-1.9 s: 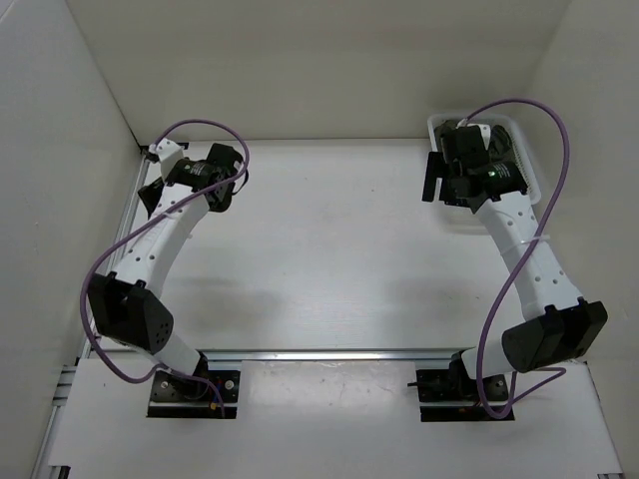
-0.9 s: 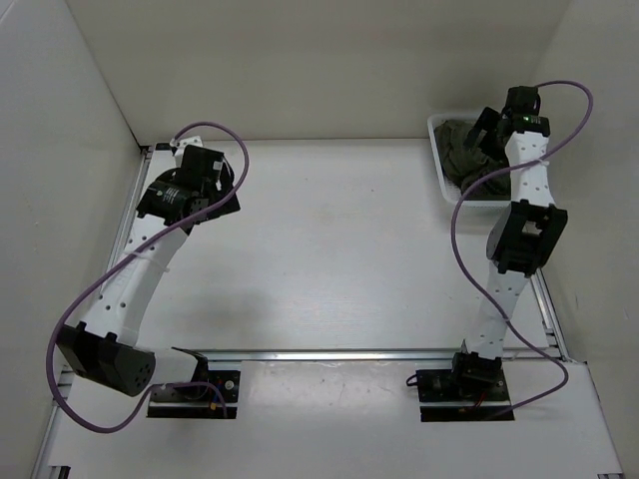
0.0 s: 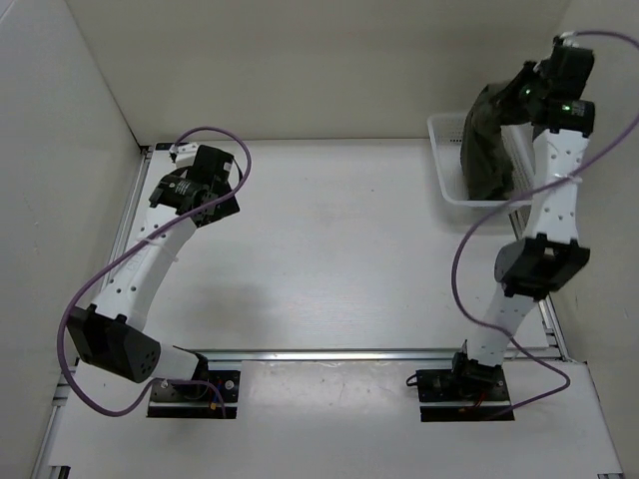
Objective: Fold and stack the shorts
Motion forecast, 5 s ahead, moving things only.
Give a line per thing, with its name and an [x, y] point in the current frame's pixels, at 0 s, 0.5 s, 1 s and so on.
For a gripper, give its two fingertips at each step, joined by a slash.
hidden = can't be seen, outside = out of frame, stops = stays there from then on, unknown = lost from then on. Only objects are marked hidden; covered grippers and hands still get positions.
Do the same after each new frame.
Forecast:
olive green shorts: [489, 142] [370, 217] [333, 261] [330, 266] [309, 237] [309, 230] [306, 262] [302, 287] [302, 278] [302, 167] [310, 269]
robot's left gripper: [188, 223]/[222, 210] [180, 227]/[214, 209] [231, 235]/[263, 226] [284, 254]/[311, 249] [292, 229]/[293, 229] [304, 193]/[309, 192] [294, 233]/[296, 233] [267, 256]/[293, 251] [283, 249]/[284, 249] [230, 153]/[230, 153] [217, 247]/[239, 238]
robot's right gripper: [492, 99]/[493, 100] [370, 160]/[383, 159] [373, 243]/[409, 243] [349, 257]/[381, 262] [332, 223]/[332, 223] [359, 148]/[390, 155] [409, 223]/[421, 227] [347, 270]/[377, 269] [352, 260]/[352, 260] [378, 144]/[378, 144] [389, 255]/[423, 259]

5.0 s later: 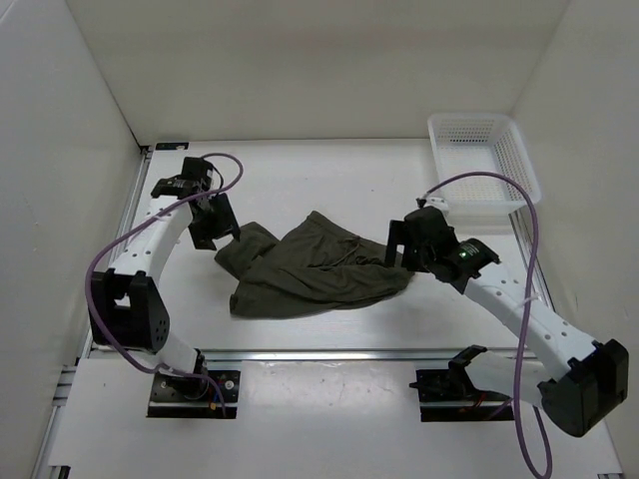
olive green shorts: [310, 269] [310, 269] [309, 267] [309, 260] [315, 218] [320, 192] [318, 232] stops
robot's left gripper: [217, 247]/[238, 238] [236, 263]/[247, 259] [260, 277]/[260, 277] [258, 247]/[258, 247] [223, 141]/[223, 141] [213, 229]/[217, 227] [217, 268]/[223, 264] [224, 301]/[241, 286] [231, 276]/[231, 276] [216, 252]/[216, 252] [213, 255]/[213, 255]
robot's right gripper: [389, 255]/[423, 259] [406, 265]/[410, 266] [386, 271]/[415, 280] [393, 277]/[401, 283] [391, 161]/[391, 162] [395, 219]/[415, 231] [417, 259]/[426, 265] [383, 280]/[403, 302] [365, 270]/[380, 293] [370, 288]/[373, 291] [377, 291]/[384, 297]

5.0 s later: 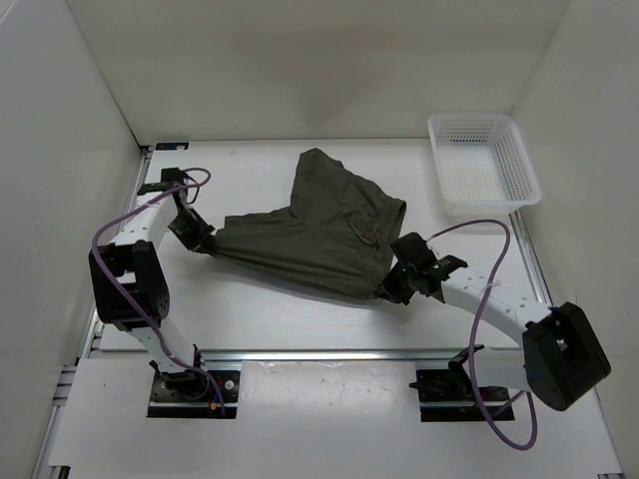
olive green shorts: [319, 234] [318, 236] [318, 237] [317, 232] [308, 198] [304, 172] [283, 211] [293, 231] [300, 224] [302, 214] [298, 166]
robot's left gripper: [213, 253]/[213, 253] [213, 265]/[213, 265] [214, 264]/[214, 264] [215, 264]/[215, 264] [217, 219]/[217, 219] [165, 107]/[165, 107] [108, 130]/[108, 130] [194, 129]/[194, 129] [223, 186]/[223, 186] [221, 165]/[221, 165] [188, 119]/[188, 119]
robot's right gripper: [377, 291]/[381, 294] [377, 305]/[394, 325] [354, 290]/[372, 306] [373, 290]/[373, 290] [394, 243]/[394, 243] [418, 144]/[418, 144] [468, 180]/[468, 180] [409, 188]/[409, 188] [379, 193]/[379, 193] [385, 169]/[385, 169] [411, 138]/[411, 138]

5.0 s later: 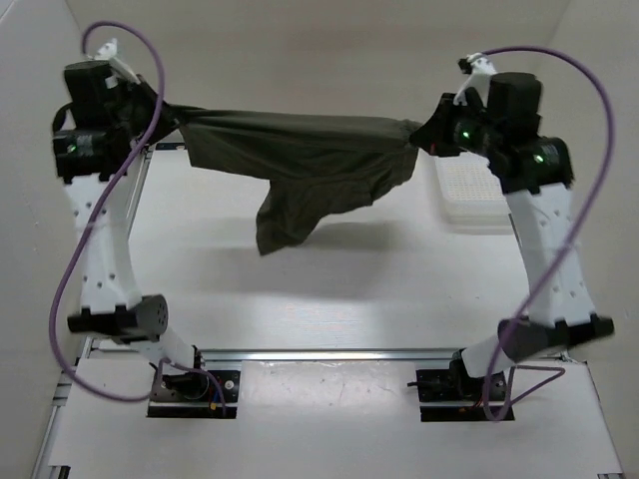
olive green shorts: [298, 165] [295, 210] [298, 227] [302, 215] [304, 218] [305, 230] [305, 240] [305, 241] [303, 234] [305, 168] [308, 220]
robot's left gripper: [183, 117]/[183, 117] [124, 136]/[124, 136] [178, 139]/[178, 139] [220, 167]/[220, 167] [226, 169]/[226, 169] [222, 238]/[222, 238] [212, 274]/[232, 261] [218, 280]/[241, 265] [234, 250]/[235, 250] [215, 162]/[216, 162] [207, 213]/[208, 213]
robot's right gripper: [414, 137]/[414, 137] [461, 166]/[461, 166] [424, 183]/[424, 183] [384, 180]/[384, 180] [386, 182]/[386, 182] [397, 228]/[397, 229] [386, 241]/[417, 244] [377, 243]/[403, 254] [370, 252]/[371, 253] [382, 158]/[383, 158] [404, 206]/[405, 207]

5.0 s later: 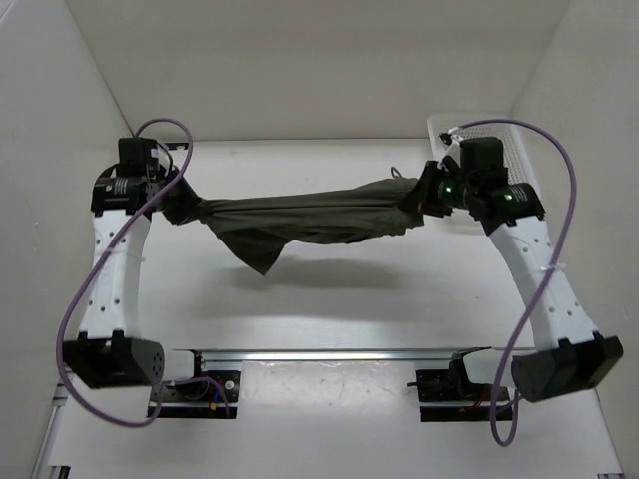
olive green shorts: [308, 220] [308, 221] [305, 208] [318, 248] [323, 264] [325, 260] [326, 257] [326, 256] [324, 259] [323, 259] [326, 254]
robot's left gripper: [208, 211]/[209, 210] [209, 212]/[209, 212] [209, 175]/[210, 174] [210, 248]/[223, 240] [233, 274]/[249, 266] [249, 267]/[249, 267] [247, 257]/[248, 257] stops
robot's right gripper: [403, 204]/[404, 204] [399, 224]/[400, 224] [390, 185]/[391, 186] [396, 228]/[426, 237] [405, 252]/[436, 261] [407, 259]/[437, 271] [405, 264]/[421, 275] [415, 260]/[415, 260] [411, 292]/[423, 298] [394, 274]/[418, 289] [406, 265]/[406, 265]

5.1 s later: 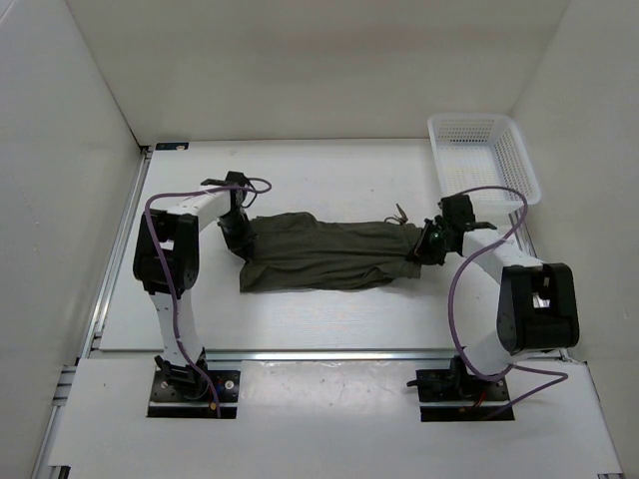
olive green shorts: [326, 253] [326, 240] [315, 244] [317, 245] [318, 245] [309, 248] [300, 251] [294, 253] stops
robot's left gripper: [249, 260]/[249, 260] [243, 259]/[252, 255] [229, 257]/[231, 256] [220, 262]/[245, 252] [236, 254]/[236, 254] [250, 257]/[250, 257] [251, 256]/[251, 256] [252, 256]/[252, 256] [251, 256]/[251, 256] [214, 235]/[215, 235] [188, 231]/[212, 219]
robot's right gripper: [409, 259]/[410, 259] [404, 215]/[406, 215] [383, 210]/[385, 210] [403, 218]/[404, 218] [392, 217]/[394, 217] [366, 210]/[368, 210] [316, 221]/[317, 221] [293, 231]/[295, 230] [282, 239]/[291, 236] [342, 260]/[374, 256] [438, 231]/[479, 245]

